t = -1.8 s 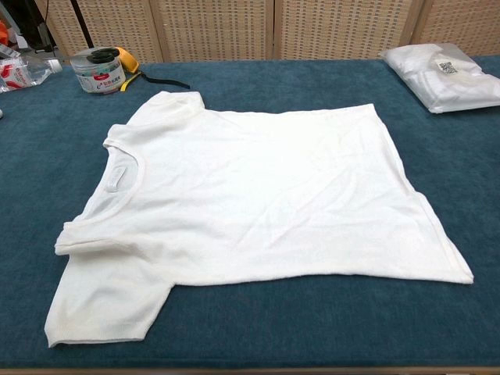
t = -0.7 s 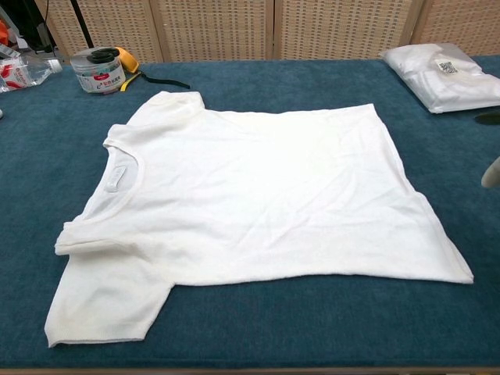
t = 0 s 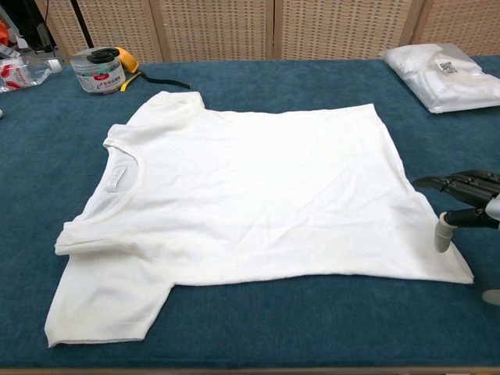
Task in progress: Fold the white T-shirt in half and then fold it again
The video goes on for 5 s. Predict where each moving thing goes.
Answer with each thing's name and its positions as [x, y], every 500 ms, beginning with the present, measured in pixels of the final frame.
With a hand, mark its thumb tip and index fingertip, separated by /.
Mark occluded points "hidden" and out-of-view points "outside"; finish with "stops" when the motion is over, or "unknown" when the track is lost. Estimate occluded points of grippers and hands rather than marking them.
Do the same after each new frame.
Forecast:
left robot hand: outside outside outside outside [0, 309]/[52, 263] [20, 327]/[71, 285] [47, 342]/[90, 307] [70, 321]/[86, 318] [70, 298]/[79, 304] [36, 279]/[46, 290] [6, 289]/[7, 299]
right robot hand: [484, 296]/[441, 249] [470, 287]/[437, 254] [459, 278]/[442, 261] [455, 271]/[452, 265] [454, 268]/[453, 262] [454, 268]/[454, 262] [456, 266]/[455, 261] [457, 265]/[455, 260] [456, 263]/[455, 258] [469, 264]/[466, 259] [493, 290]/[488, 283]

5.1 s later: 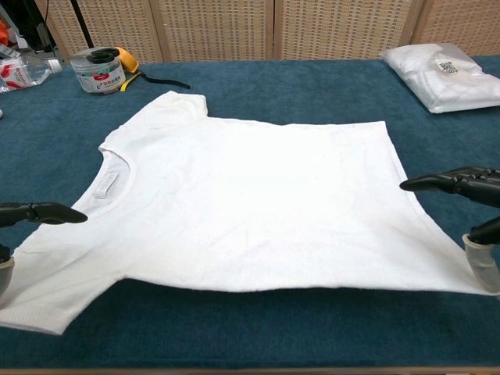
white T-shirt: [241, 213] [238, 233] [239, 221] [236, 197] [235, 181] [239, 173] stops
left robot hand: [0, 293]/[0, 302] [0, 344]/[0, 347] [0, 273]/[0, 266] [55, 166]/[61, 170] [93, 112]/[101, 119] [114, 100]/[121, 105] [123, 90]/[129, 94] [123, 83]/[129, 87] [125, 81]/[131, 84] [131, 78]/[136, 79] [145, 90]/[154, 57]
right robot hand: [498, 296]/[493, 289] [498, 337]/[498, 330] [498, 250]/[498, 242] [443, 156]/[440, 151] [409, 122]/[404, 118] [401, 125]/[397, 120] [408, 133]/[386, 97] [448, 125]/[418, 49] outside outside outside

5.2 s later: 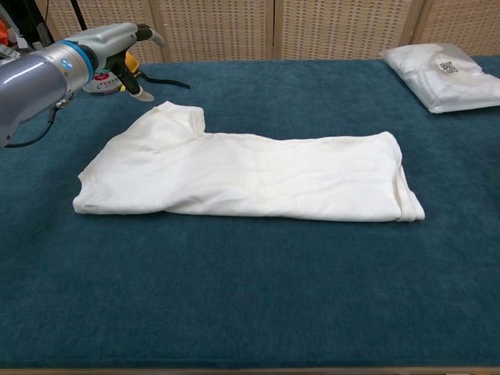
white T-shirt: [243, 172] [243, 172] [243, 172] [243, 172] [243, 172] [243, 172] [244, 171] [228, 169] [147, 165] [71, 163] [69, 159]
left robot hand: [152, 99]/[164, 45] [101, 128]/[129, 84] [68, 159]/[101, 130] [81, 170]/[113, 143] [89, 175]/[117, 151] [93, 171]/[113, 154] [100, 155]/[110, 149] [82, 144]/[92, 140] [16, 128]/[27, 123] outside outside

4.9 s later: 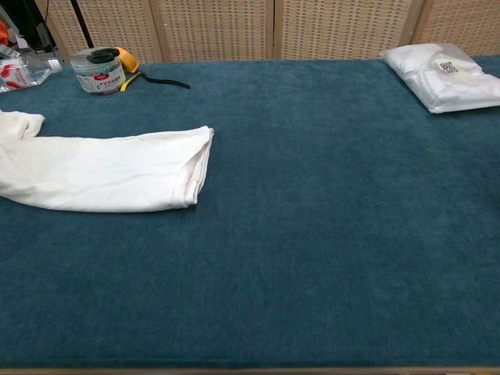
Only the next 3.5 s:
white T-shirt: [58, 162] [98, 151] [123, 159] [128, 162] stops
left robot hand: outside [82, 63]/[95, 63] [162, 101]/[172, 106] [183, 125]/[193, 124] [188, 115]/[208, 60] [139, 142]/[168, 68] [125, 170]/[154, 101] [125, 190]/[158, 120]

